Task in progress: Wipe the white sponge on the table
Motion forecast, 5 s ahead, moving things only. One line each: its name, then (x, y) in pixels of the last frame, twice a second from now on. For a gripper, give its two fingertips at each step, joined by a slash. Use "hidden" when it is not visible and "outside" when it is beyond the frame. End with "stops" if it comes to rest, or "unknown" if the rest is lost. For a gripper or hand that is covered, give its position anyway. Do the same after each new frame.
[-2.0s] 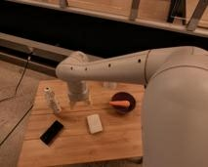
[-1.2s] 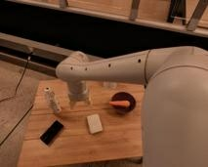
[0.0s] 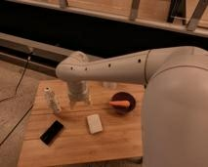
robot's right gripper: (72, 110)/(93, 108) (74, 112)/(94, 109) (77, 113)/(96, 110) (81, 117)/(99, 113) (79, 120)/(96, 116) (80, 125)/(96, 120) (79, 126)/(95, 122) (80, 125)/(96, 121) (81, 124)/(98, 121) (84, 124)/(98, 121) (90, 123)/(94, 123)

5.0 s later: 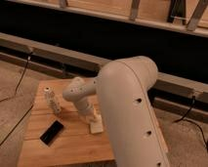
white sponge: (96, 124) (96, 124) (95, 123) (93, 122) (87, 122) (79, 128) (88, 135) (96, 130) (106, 124) (107, 117) (101, 111)
robot's right gripper: (90, 123)/(94, 123) (90, 124)/(93, 123) (89, 123)/(92, 122) (86, 121)/(90, 120) (78, 124)/(81, 122) (74, 128)/(77, 126) (82, 134)/(86, 133) (91, 130)/(95, 128) (102, 122)/(105, 121) (103, 115)/(107, 115) (96, 110)/(99, 109)

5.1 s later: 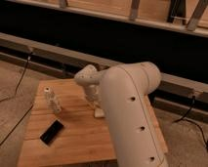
white sponge: (100, 110) (94, 109) (92, 110) (90, 114) (89, 119) (89, 127) (91, 134) (92, 133) (94, 132) (96, 127) (97, 121)
robot's right gripper: (94, 109)/(97, 108) (87, 109)/(90, 109) (82, 114)/(85, 113) (80, 118)/(83, 117) (81, 123)/(84, 122) (81, 130)/(84, 129) (86, 134)/(90, 132) (96, 133)/(99, 132) (102, 130)/(105, 129) (102, 125)/(105, 124) (102, 118)/(105, 117)

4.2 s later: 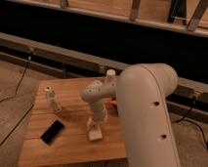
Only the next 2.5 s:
white sponge: (95, 131) (97, 125) (98, 119) (100, 112) hidden hidden
robot's right gripper: (102, 129)/(105, 128) (102, 122)/(105, 121) (102, 116)/(105, 115) (98, 110)/(101, 109) (92, 106)/(95, 105) (87, 104)/(90, 103)

